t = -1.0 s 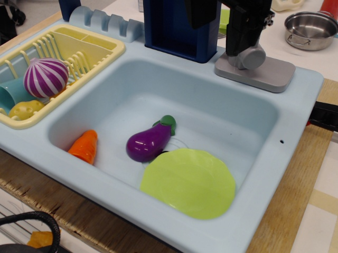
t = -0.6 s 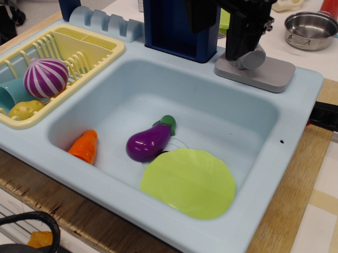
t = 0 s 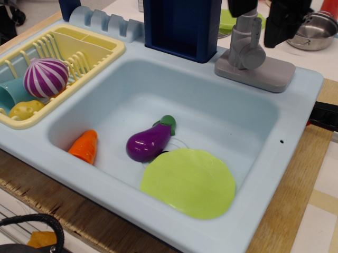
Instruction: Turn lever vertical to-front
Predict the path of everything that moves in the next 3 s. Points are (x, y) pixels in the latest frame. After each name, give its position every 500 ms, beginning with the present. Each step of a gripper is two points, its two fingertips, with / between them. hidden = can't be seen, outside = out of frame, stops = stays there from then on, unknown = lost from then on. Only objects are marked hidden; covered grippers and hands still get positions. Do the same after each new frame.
grey faucet lever: (253, 47) (253, 47) (253, 47) (252, 48) (250, 49) (247, 51) (245, 52)
black robot gripper: (236, 16)/(269, 47) (241, 27)/(266, 49) (239, 45)/(249, 53) (235, 47)/(245, 55) (229, 50)/(239, 57) (195, 70)/(204, 76) (147, 99)/(153, 102)

